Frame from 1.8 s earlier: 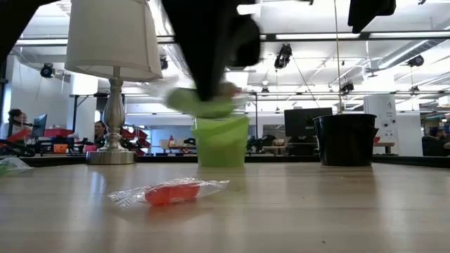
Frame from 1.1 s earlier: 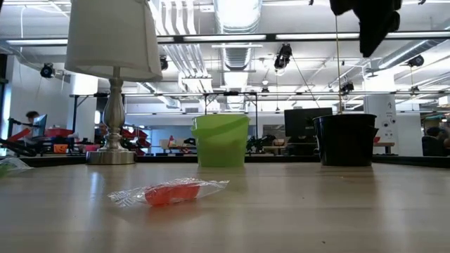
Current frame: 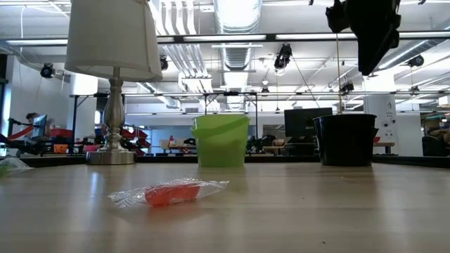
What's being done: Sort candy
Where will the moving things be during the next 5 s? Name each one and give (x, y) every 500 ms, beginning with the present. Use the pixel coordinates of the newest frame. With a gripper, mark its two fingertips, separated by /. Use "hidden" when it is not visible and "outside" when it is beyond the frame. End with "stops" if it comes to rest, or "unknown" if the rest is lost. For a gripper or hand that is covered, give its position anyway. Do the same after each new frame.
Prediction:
robot's right gripper: (362, 69)/(365, 74) (359, 60)/(362, 66) outside/(409, 16) outside outside outside outside outside outside outside outside

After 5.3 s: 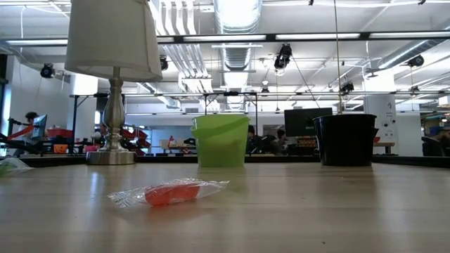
green wrapped candy: hidden hidden (424, 17) (301, 4) hidden hidden hidden hidden hidden hidden hidden

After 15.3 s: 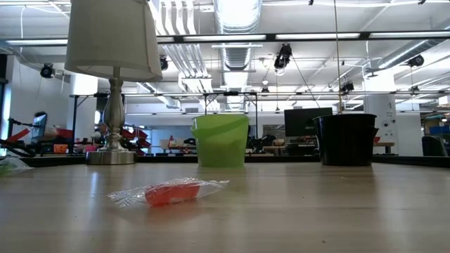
robot's right gripper: outside outside outside outside outside outside outside outside (183, 22)/(187, 39) (201, 63)/(197, 77) (203, 140)/(193, 141)

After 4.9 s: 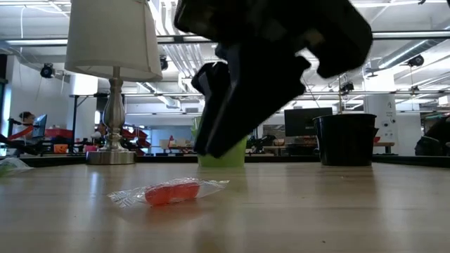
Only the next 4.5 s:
red wrapped candy: (171, 193) (168, 183) (167, 177) hidden hidden hidden hidden hidden hidden hidden
robot's right gripper: (204, 128)/(195, 132) (207, 188)/(194, 184) (196, 184)/(196, 184) (194, 117)/(194, 117) outside outside outside outside outside outside

